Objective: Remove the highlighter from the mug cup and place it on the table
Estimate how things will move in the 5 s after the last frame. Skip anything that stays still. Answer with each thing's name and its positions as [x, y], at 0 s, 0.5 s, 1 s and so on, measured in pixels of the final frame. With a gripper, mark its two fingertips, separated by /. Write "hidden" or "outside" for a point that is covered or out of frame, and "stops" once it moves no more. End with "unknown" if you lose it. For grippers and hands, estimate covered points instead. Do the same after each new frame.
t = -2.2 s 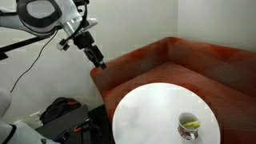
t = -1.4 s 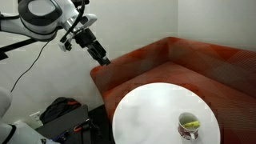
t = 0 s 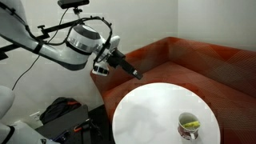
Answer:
gripper: [142, 77]/[140, 78] [151, 86]/[151, 82] [151, 88]/[152, 83] [157, 95]/[159, 87] [169, 104]/[170, 94] [177, 113]/[178, 101] [178, 116]/[180, 104] [179, 118]/[181, 106] [183, 120]/[185, 108] [187, 123]/[189, 113] [190, 125]/[192, 116]

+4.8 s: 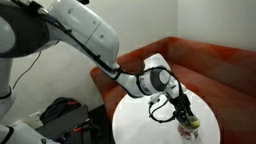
yellow highlighter: [191, 124] [191, 124] [191, 126] [191, 126] [192, 121] [191, 112] [185, 102] [174, 96] [164, 97] [159, 99] [154, 101]
gripper: [189, 125]/[191, 115] [191, 126]/[193, 118] [192, 128]/[194, 121] [194, 127]/[194, 124] [196, 119]/[197, 116] [194, 110]/[195, 107] [189, 100]/[189, 97] [178, 92]/[178, 89] [163, 95]/[163, 93] [158, 97]/[158, 96] [157, 98]/[156, 97]

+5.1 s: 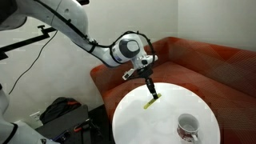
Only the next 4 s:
yellow highlighter: [152, 101] [142, 95] [139, 93] [140, 95] [140, 96] [141, 98] [142, 100] stops
gripper: [157, 98]/[156, 97] [146, 93]/[145, 91] [143, 91]/[142, 89] [144, 94]/[143, 92] [144, 95]/[143, 93] [145, 97]/[143, 94] [148, 97]/[143, 91] [148, 92]/[143, 85] [145, 90]/[140, 83]

